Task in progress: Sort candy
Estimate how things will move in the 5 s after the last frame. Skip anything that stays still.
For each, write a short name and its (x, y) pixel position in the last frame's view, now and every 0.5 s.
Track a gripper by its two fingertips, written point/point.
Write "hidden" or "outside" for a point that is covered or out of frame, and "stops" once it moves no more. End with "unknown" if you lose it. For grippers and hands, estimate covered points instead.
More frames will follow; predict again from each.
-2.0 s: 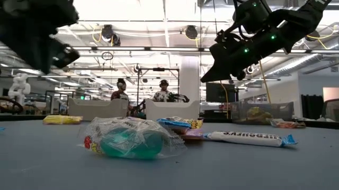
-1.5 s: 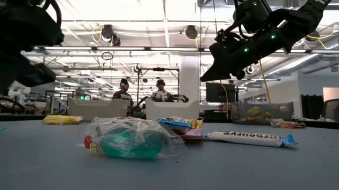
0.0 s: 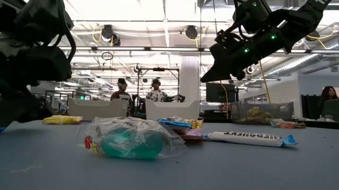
white and blue candy bar: (1, 128) (16, 118) (54, 108) (124, 99) (165, 100) hidden hidden hidden hidden hidden hidden
yellow candy packet: (188, 124) (188, 124) (188, 124) (188, 124) (188, 124) (188, 124) (188, 124) (188, 124) (183, 121) (187, 93) (225, 66)
robot's left gripper: outside outside (107, 80)/(107, 80) (153, 75)/(153, 75) (162, 95)/(162, 95) (162, 90)/(163, 90) (166, 71)/(166, 70) (156, 63)/(156, 62) (151, 71)/(151, 71) (151, 71)/(151, 71) (152, 68)/(152, 67)
robot's right gripper: (202, 81)/(202, 81) (201, 81)/(201, 81) (201, 81)/(201, 81) (201, 80)/(201, 80) (201, 80)/(201, 80) (201, 80)/(201, 80) (199, 81)/(199, 82) (193, 100)/(196, 106) (186, 124)/(188, 128) (184, 94)/(185, 94) (232, 67)/(232, 67)

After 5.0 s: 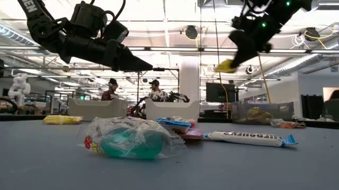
yellow candy packet: (225, 66) (246, 89) (251, 110) (250, 114) (251, 116) stops
robot's right gripper: (232, 67)/(232, 67) (249, 89)/(249, 89) (248, 110)/(249, 110) (243, 99)/(249, 99) (248, 113)/(248, 113) (254, 105)/(254, 105) (260, 111)/(260, 111) (245, 85)/(245, 85) (281, 83)/(281, 83) outside outside

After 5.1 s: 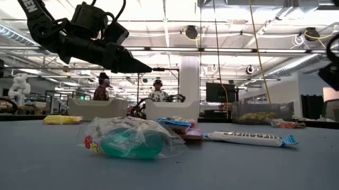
robot's left gripper: (151, 70)/(151, 69) (150, 73)/(150, 72) (149, 76)/(149, 75) (148, 76)/(148, 75) (148, 76)/(148, 75) (148, 76)/(148, 75) (147, 78)/(148, 77) (149, 77)/(149, 76) (152, 73)/(152, 72) (167, 92)/(167, 92) (179, 105)/(178, 106)
robot's right gripper: outside outside outside (234, 89)/(234, 89) (195, 88)/(195, 88) (183, 98)/(183, 98) (181, 110)/(181, 110) (183, 98)/(184, 98) (193, 81)/(193, 81) (210, 76)/(210, 76) (213, 82)/(213, 82)

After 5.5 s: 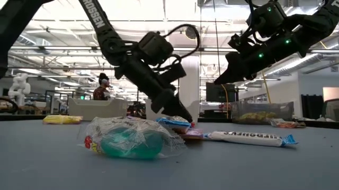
small red wrapped candy: (190, 123) (177, 105) (165, 87) (155, 72) hidden hidden hidden hidden hidden hidden hidden
robot's left gripper: (190, 118)/(191, 121) (189, 124)/(190, 126) (188, 97)/(188, 97) (144, 73)/(144, 73) (112, 95)/(112, 95) (111, 109)/(111, 109) (112, 106)/(113, 107) (108, 89)/(110, 90) (101, 87)/(101, 88) (85, 110)/(83, 111) (72, 117)/(66, 119)

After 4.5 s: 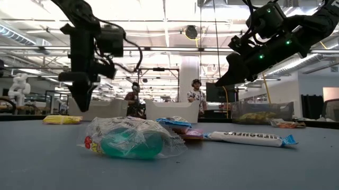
yellow Sour Patch packet: (60, 120) (57, 119) (57, 119) (58, 119) (61, 118) (69, 114) (76, 110) (102, 99) (147, 74) (157, 43) (162, 30)
robot's left gripper: (85, 110)/(83, 111) (72, 117)/(66, 119) (71, 118)/(67, 119) (75, 115)/(75, 115) (75, 114)/(67, 118) (74, 118)/(68, 122) (76, 117)/(75, 118) (116, 92)/(116, 92) (155, 56)/(155, 56) (160, 16)/(159, 16) (159, 13)/(159, 13)
robot's right gripper: (216, 85)/(216, 85) (216, 85)/(216, 85) (216, 85)/(216, 85) (216, 85)/(216, 85) (216, 85)/(216, 85) (216, 85)/(216, 85) (216, 85)/(216, 85) (216, 87)/(216, 87) (201, 80)/(201, 80) (178, 47)/(177, 54) (172, 24)/(167, 33)

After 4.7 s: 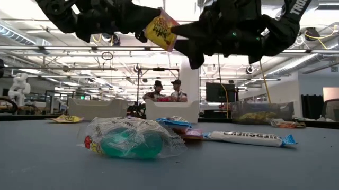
yellow Sour Patch packet: (162, 31) (161, 30) (164, 36) (190, 59) (242, 85) (252, 101) (253, 110) stops
small teal candy in clear wrapper: (277, 122) (277, 122) (277, 122) (277, 122) (277, 122) (277, 122) (277, 122) (277, 122) (277, 122) (277, 122) (260, 114)
robot's left gripper: (159, 12)/(159, 12) (162, 18)/(161, 17) (158, 30)/(156, 26) (148, 48)/(146, 45) (146, 49)/(144, 46) (146, 50)/(144, 47) (146, 50)/(143, 47) (146, 51)/(143, 47) (146, 51)/(143, 47) (145, 52)/(143, 49) (146, 55)/(145, 52)
robot's right gripper: (172, 31)/(168, 42) (171, 24)/(169, 28) (170, 32)/(169, 33) (193, 57)/(193, 57) (249, 82)/(249, 82) (249, 104)/(249, 104) (249, 101)/(254, 101) (257, 93)/(266, 93) (270, 115)/(280, 113) (274, 126)/(283, 123) (265, 114)/(266, 114)

